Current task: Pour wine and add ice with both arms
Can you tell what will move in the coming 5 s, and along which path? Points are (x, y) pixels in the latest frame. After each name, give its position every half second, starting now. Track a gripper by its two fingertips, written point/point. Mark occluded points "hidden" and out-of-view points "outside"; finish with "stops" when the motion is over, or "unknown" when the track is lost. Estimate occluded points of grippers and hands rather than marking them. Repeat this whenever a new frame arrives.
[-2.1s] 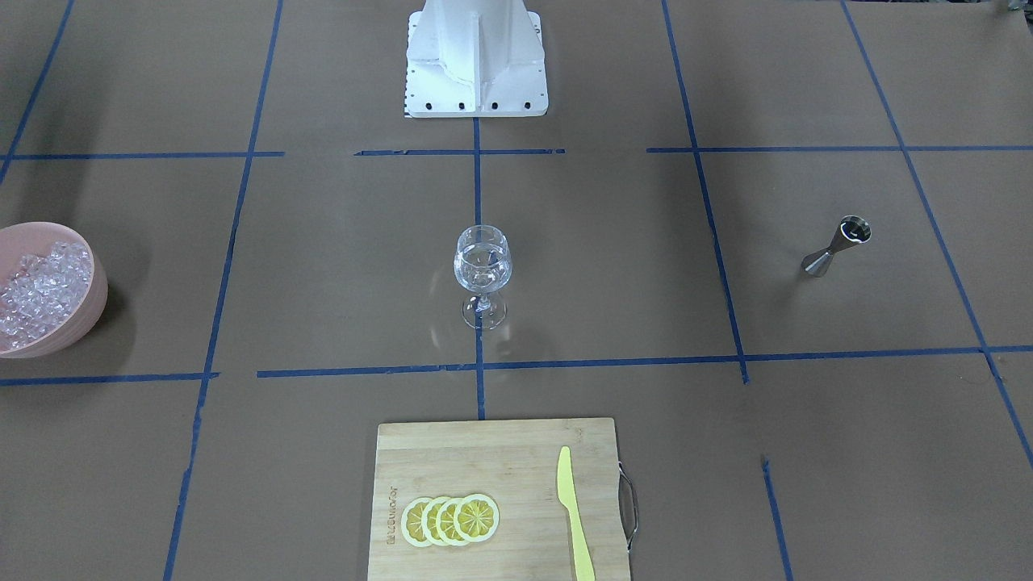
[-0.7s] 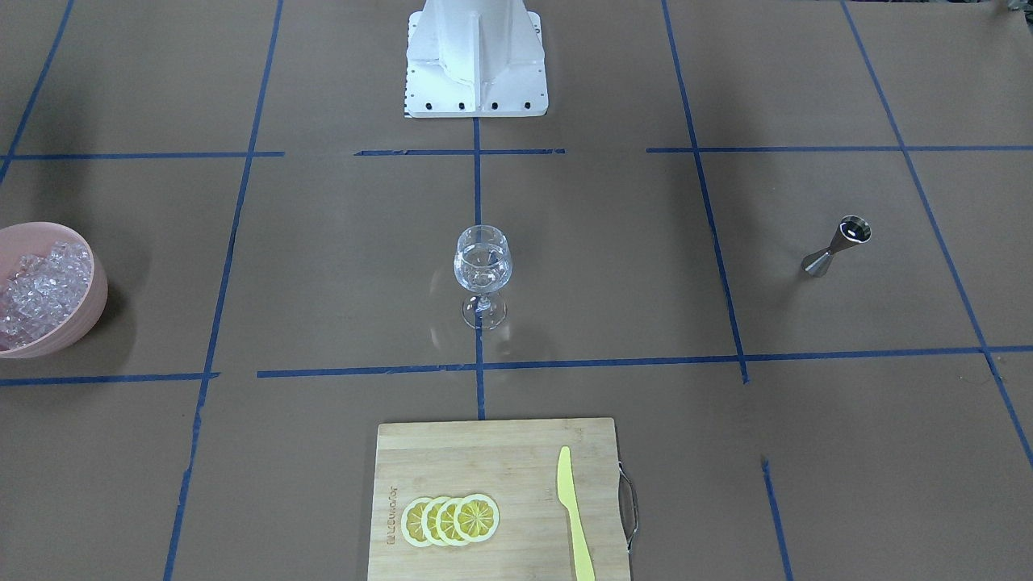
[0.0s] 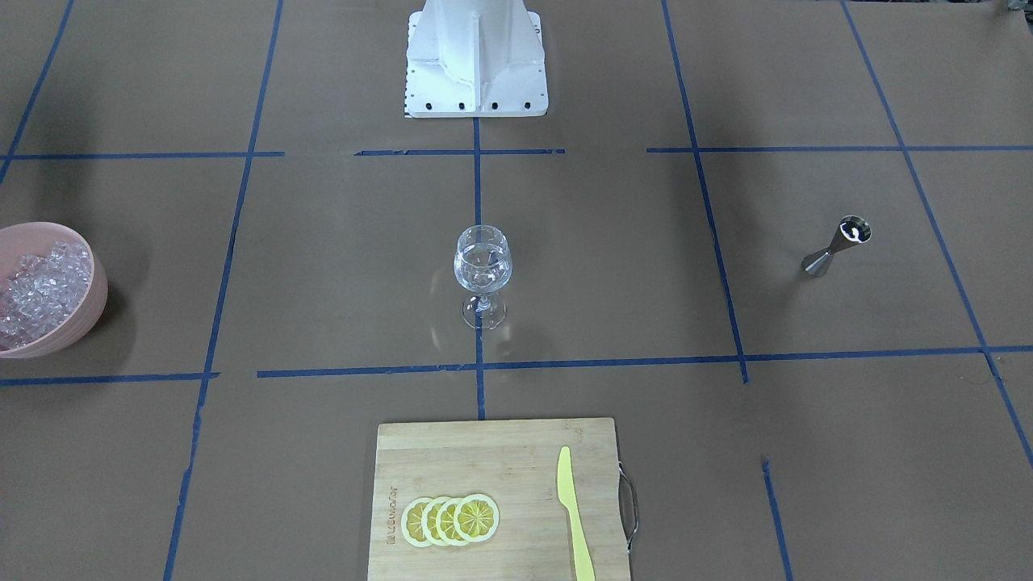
robot's left gripper: outside outside outside outside outside outside outside/(1006, 193) (1017, 218)/(938, 204) (982, 213)/(911, 206) (918, 228)/(860, 227) (879, 235)/(824, 233)
robot's right gripper: outside outside outside (20, 246)/outside (10, 226)/outside outside outside outside stops

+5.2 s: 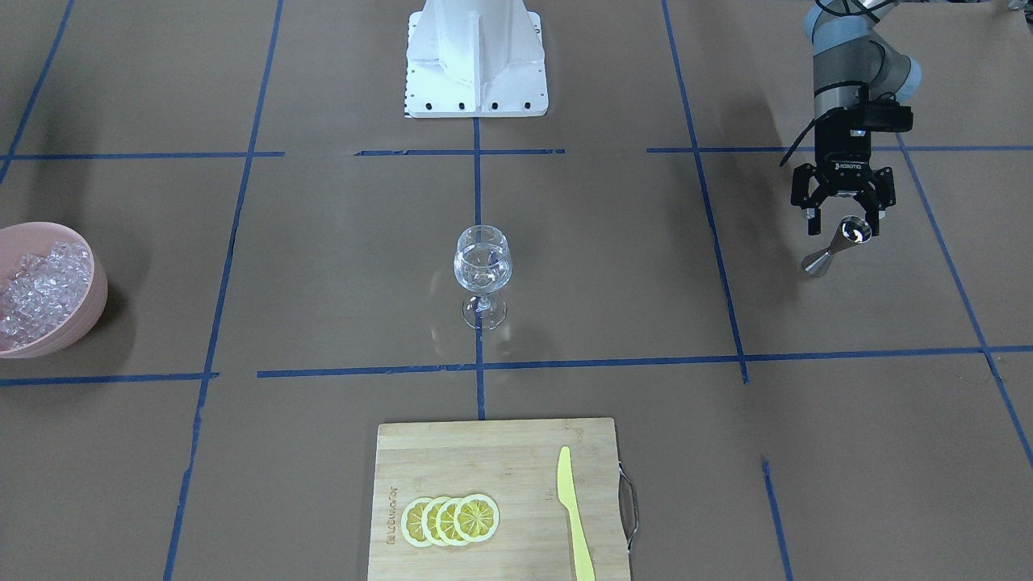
steel jigger: (836, 245) (836, 245) (836, 245) (836, 245) (836, 245) (829, 239) (815, 226) (801, 213) (755, 199) (672, 184) (588, 169)
robot's left gripper: (871, 238)/(816, 237) (862, 250)/(810, 250) (860, 253)/(815, 252) (851, 258)/(821, 258) (846, 262)/(823, 262) (842, 262)/(830, 262) (839, 255)/(827, 254) (818, 244)/(805, 241) (763, 217)/(750, 211) (671, 187)/(659, 178) (583, 190)/(574, 181)

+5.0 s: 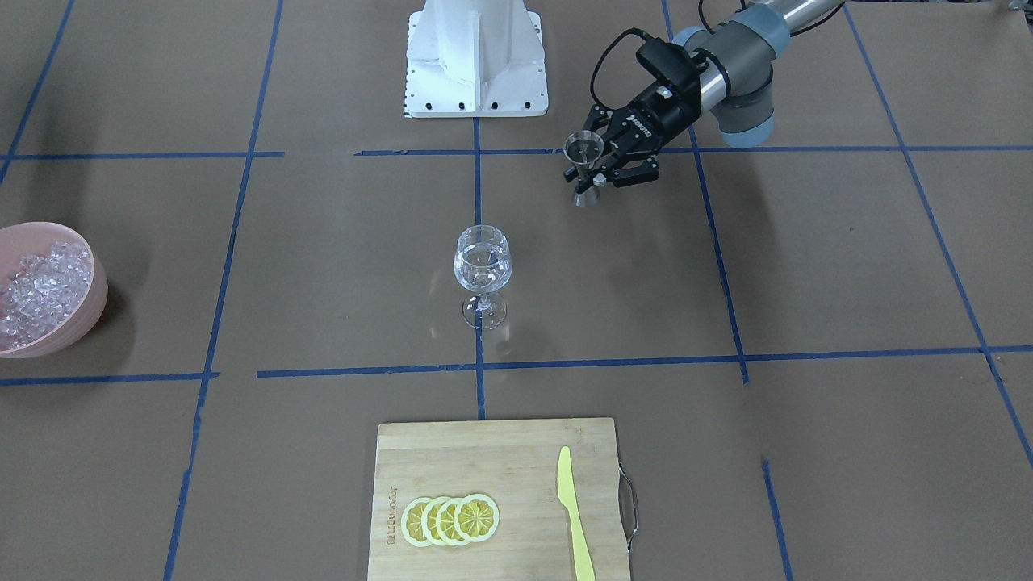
steel jigger: (584, 168) (571, 185) (557, 203) (543, 220) (532, 219) (524, 218) stops
robot's left gripper: (578, 191)/(570, 181) (519, 208)/(510, 198) (534, 238)/(525, 227) (540, 247)/(530, 237) (532, 239)/(523, 229) (527, 243)/(518, 233) (528, 236)/(519, 226) (527, 239)/(517, 230) (526, 240)/(516, 232) (529, 233)/(519, 225) (523, 230)/(513, 221)

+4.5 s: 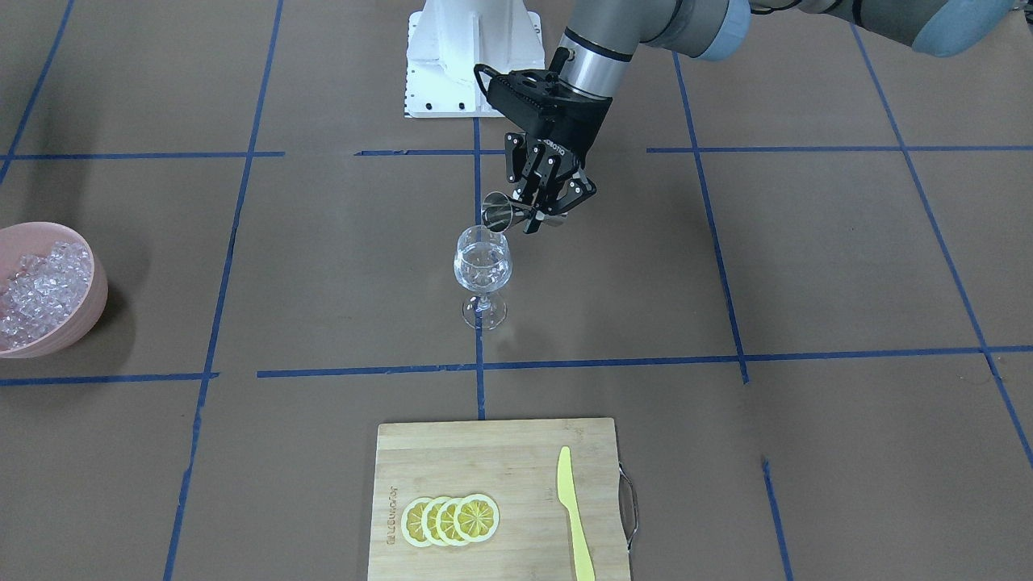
steel jigger: (520, 213) (520, 211) (520, 209) (521, 209) (525, 210) (528, 211) (530, 207) (532, 202) (572, 214) (618, 226) (734, 226)
robot's left gripper: (529, 234)/(519, 225) (522, 230)/(513, 221) (529, 228)/(519, 220) (532, 224)/(522, 217) (528, 227)/(519, 219) (540, 226)/(531, 219) (547, 225)/(539, 217) (546, 219)/(537, 211) (568, 233)/(558, 225) (623, 250)/(610, 242) (728, 241)/(714, 234)

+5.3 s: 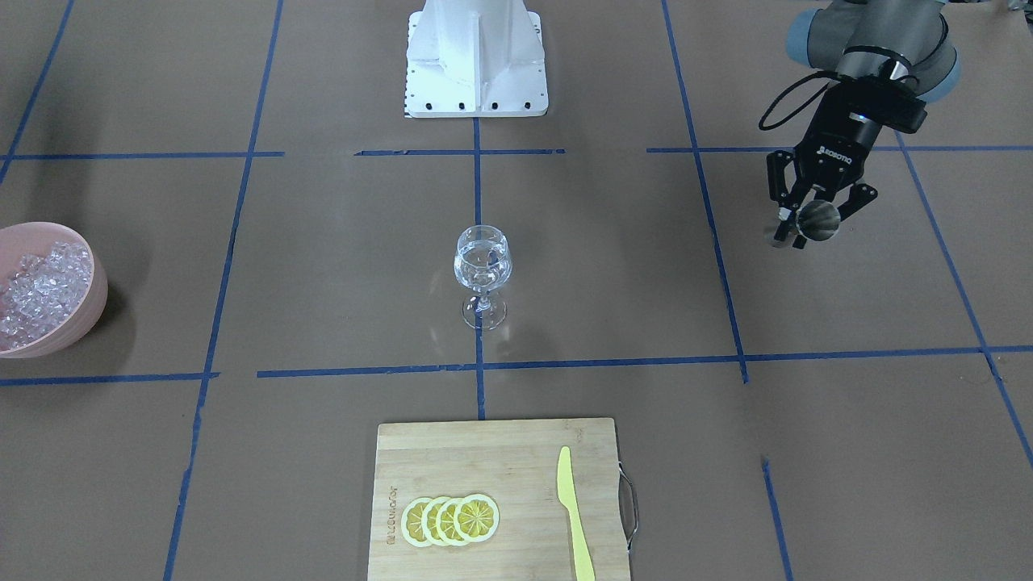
steel jigger: (804, 226) (795, 236) (786, 246) (779, 245) (771, 241) (764, 237) (756, 237) stops
robot's left gripper: (795, 248)/(780, 242) (830, 245)/(816, 242) (791, 263)/(778, 261) (777, 279)/(765, 278) (776, 268)/(763, 267) (764, 259)/(752, 259) (759, 258)/(747, 257) (755, 260)/(743, 259) (756, 261)/(743, 260) (769, 256)/(735, 254) (778, 247)/(726, 243)

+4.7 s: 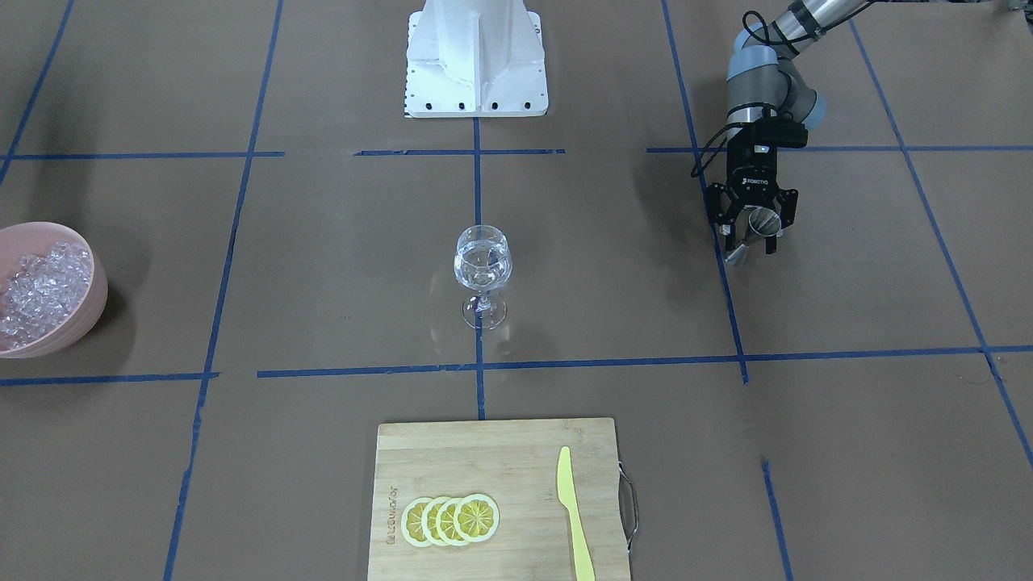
robot's left gripper: (769, 254)/(733, 252) (794, 237)/(740, 231) (805, 210)/(748, 196) (812, 217)/(750, 195) (957, 260)/(881, 238) outside outside outside outside stops
robot's right gripper: outside outside outside outside outside outside outside (26, 242)/outside (62, 271)/(10, 272) (71, 286)/(27, 287) (72, 293)/(32, 293)

